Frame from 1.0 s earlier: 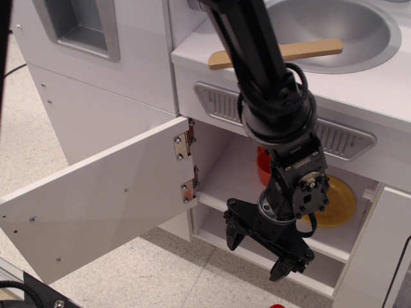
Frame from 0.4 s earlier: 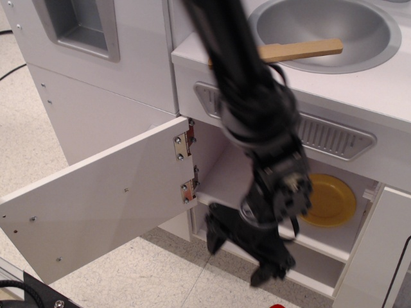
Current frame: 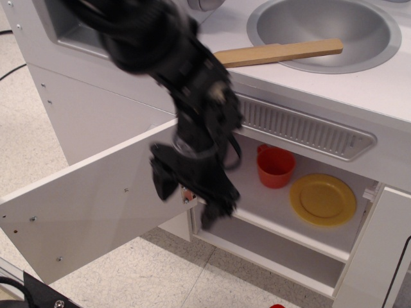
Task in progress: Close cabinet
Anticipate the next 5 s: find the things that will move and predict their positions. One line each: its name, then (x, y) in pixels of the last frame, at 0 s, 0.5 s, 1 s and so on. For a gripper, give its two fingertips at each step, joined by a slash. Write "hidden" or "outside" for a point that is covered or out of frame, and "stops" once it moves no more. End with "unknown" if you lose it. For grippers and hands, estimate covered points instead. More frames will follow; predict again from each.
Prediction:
white cabinet door: (105, 200) (105, 200) (105, 202) (107, 208) (155, 239) (205, 240) (200, 237) (200, 237) (200, 237) (215, 238) (256, 226)
black robot gripper: (162, 199)/(205, 228) (125, 146)/(165, 168) (121, 132)/(160, 154) (118, 152)/(158, 175) (148, 184)/(187, 206) (185, 180)/(232, 197) (192, 175)/(242, 194) (151, 193)/(195, 217) (114, 209)/(153, 237) (145, 227)/(184, 254) (191, 230)/(234, 252)

